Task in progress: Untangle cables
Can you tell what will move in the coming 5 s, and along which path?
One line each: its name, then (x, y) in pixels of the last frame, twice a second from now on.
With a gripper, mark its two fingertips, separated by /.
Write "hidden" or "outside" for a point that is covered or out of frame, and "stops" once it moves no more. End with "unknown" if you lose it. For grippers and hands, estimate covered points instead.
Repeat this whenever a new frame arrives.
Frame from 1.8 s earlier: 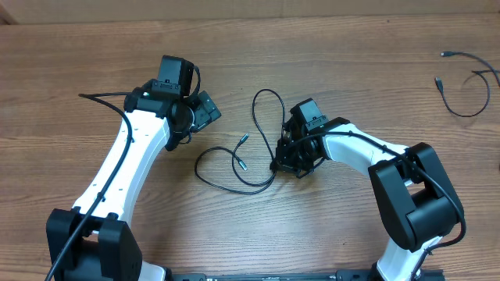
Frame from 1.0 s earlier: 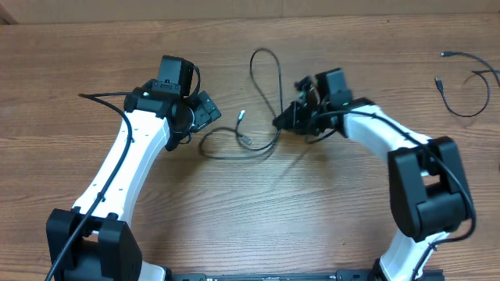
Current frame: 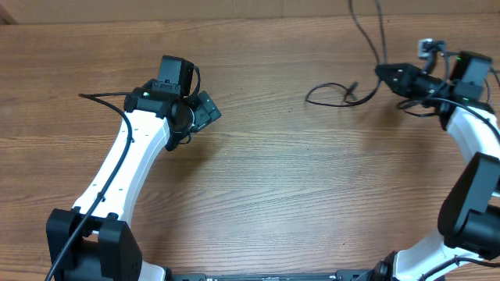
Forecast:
long black cable: (354, 62) (369, 72) (376, 77) (379, 79) (384, 82) (388, 85) stops
robot's right gripper: (377, 69)/(377, 69) (397, 81)/(397, 81) (403, 83)/(403, 83) (403, 73)/(403, 73) (400, 85)/(432, 81) (395, 77)/(424, 85) (356, 66)/(389, 70) (339, 72)/(374, 73) (358, 74)/(397, 76) (367, 89)/(409, 92) (386, 104)/(430, 112)

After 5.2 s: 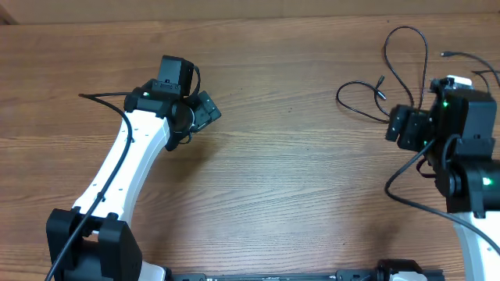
robot's right gripper: (394, 114)/(438, 123) (412, 135)/(449, 146) (401, 132)/(445, 150) (404, 128)/(445, 143) (390, 144)/(430, 150) (379, 149)/(420, 149) (368, 153)/(408, 153) (365, 156)/(405, 156) stops

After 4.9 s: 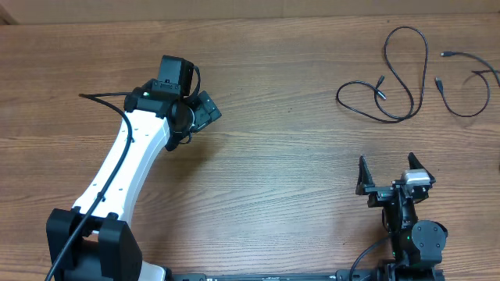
robot's left gripper: (180, 136)/(212, 114) (181, 125)/(214, 106) (172, 94)/(211, 85) (132, 100)/(183, 98) (80, 182)/(138, 175) (87, 225)/(143, 217) (65, 276)/(122, 266) outside outside outside outside

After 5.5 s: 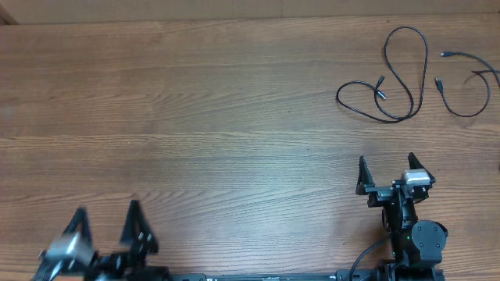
robot's left gripper: (86, 206)/(135, 197) (127, 164)/(168, 160) (139, 163)/(177, 160) (142, 166)/(180, 163) (142, 167)/(179, 163) (138, 167)/(175, 162) (138, 167)/(176, 163) (135, 163)/(178, 166) stops

